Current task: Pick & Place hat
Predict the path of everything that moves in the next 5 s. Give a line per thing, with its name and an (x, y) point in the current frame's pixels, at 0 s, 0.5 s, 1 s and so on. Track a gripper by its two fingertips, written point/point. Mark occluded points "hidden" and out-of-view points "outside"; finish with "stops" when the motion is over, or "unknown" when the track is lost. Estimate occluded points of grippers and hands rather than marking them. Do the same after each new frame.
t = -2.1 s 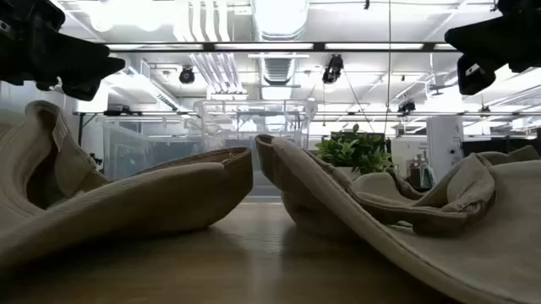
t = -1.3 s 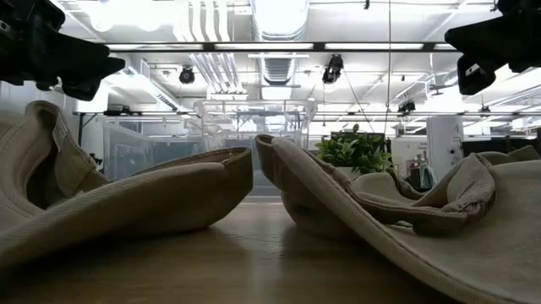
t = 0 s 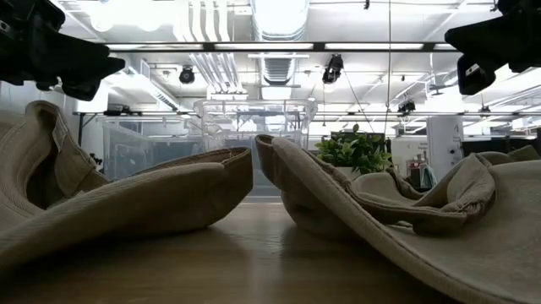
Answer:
beige baseball cap: (452, 182) (452, 182) (452, 182) (452, 182) (452, 182) (452, 182) (454, 179) (461, 169) (415, 111) (385, 76) (360, 51)
robot's left gripper: (119, 68)/(106, 58) (119, 68)/(106, 58) (119, 68)/(106, 58) (119, 68)/(106, 58) (119, 68)/(106, 58) (119, 68)/(106, 58) (119, 67)/(106, 57) (119, 66)/(106, 56) (120, 67)/(107, 57) (122, 64)/(110, 55) (121, 44)/(109, 26)
robot's right gripper: (447, 35)/(447, 35) (447, 35)/(447, 35) (443, 27)/(443, 27) (432, 5)/(425, 16) (419, 64)/(405, 72) (481, 150)/(458, 142) (488, 196)/(469, 189) (466, 152)/(465, 152) (422, 86)/(421, 86) (408, 48)/(407, 48) (375, 21)/(375, 20)

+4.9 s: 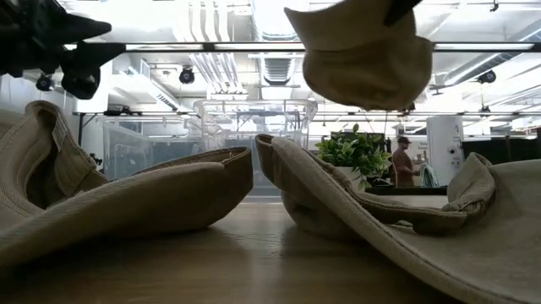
beige baseball cap: (365, 52) (338, 46) (328, 46) (317, 44) (305, 28) (292, 12) (285, 5) (282, 6) (279, 7) hidden hidden
robot's left gripper: (121, 48)/(109, 32) (118, 21)/outside (121, 25)/(109, 3) outside outside outside (196, 5)/outside outside outside outside outside
robot's right gripper: (382, 25)/(382, 25) (359, 18)/(358, 18) (350, 17)/(350, 17) (338, 23)/(338, 23) (313, 24)/(313, 23) (308, 6)/(307, 6) (296, 8)/(296, 8) (293, 8)/(292, 7) (289, 7)/(289, 7) outside outside

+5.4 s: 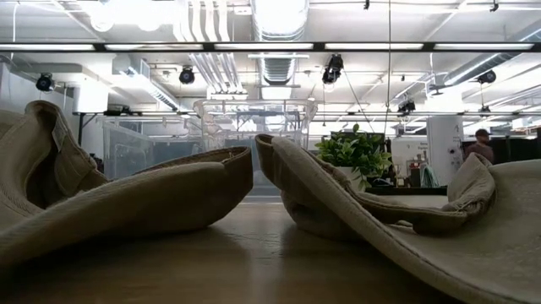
beige baseball cap: hidden hidden hidden hidden hidden hidden hidden hidden (256, 137) (257, 147) (257, 164)
robot's right gripper: outside outside outside outside outside outside (296, 3)/(296, 3) (287, 59)/(287, 59) (291, 108)/(291, 108) (288, 103)/(299, 110) (291, 67)/(302, 79)

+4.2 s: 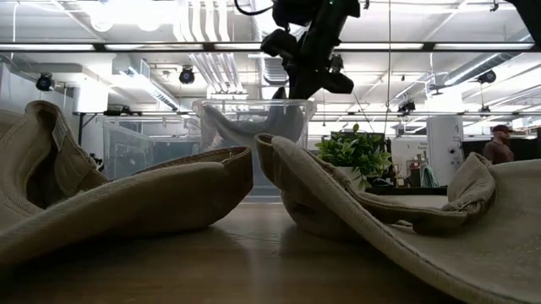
beige baseball cap: (256, 137) (257, 154) (258, 171) (258, 177) stops
beige baseball cap: (418, 218) (418, 218) (418, 218) (418, 218) (418, 218) (419, 218) (419, 218) (420, 218) (411, 194) (395, 145) (400, 132)
beige baseball cap: (103, 187) (103, 187) (103, 187) (103, 187) (103, 187) (103, 187) (103, 187) (103, 187) (100, 186) (93, 183) (92, 184)
robot's right gripper: (290, 108)/(291, 109) (288, 92)/(302, 102) (292, 55)/(301, 67) (298, 13)/(300, 30) outside (519, 44)/(517, 74) outside outside (521, 171)/(527, 192) (511, 176)/(512, 178) (477, 111)/(477, 111)

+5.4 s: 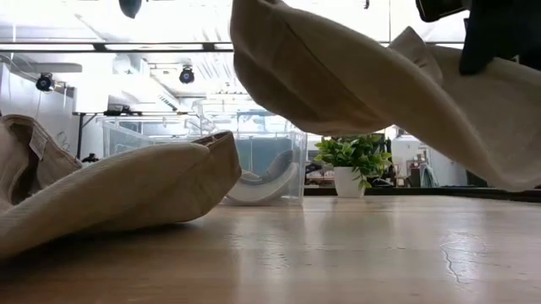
beige baseball cap: (393, 86) (393, 48) (378, 23) (359, 1) (299, 14) (270, 51) (262, 79) (258, 160) (259, 167) stops
robot's left gripper: outside outside outside outside outside outside outside outside outside outside (187, 1)/outside
robot's right gripper: (470, 76)/(470, 77) (493, 56)/(493, 57) outside outside (330, 13)/(330, 13) (308, 60)/(308, 60) (293, 86)/(294, 86) (290, 75)/(298, 88) (304, 5)/(308, 26) outside outside

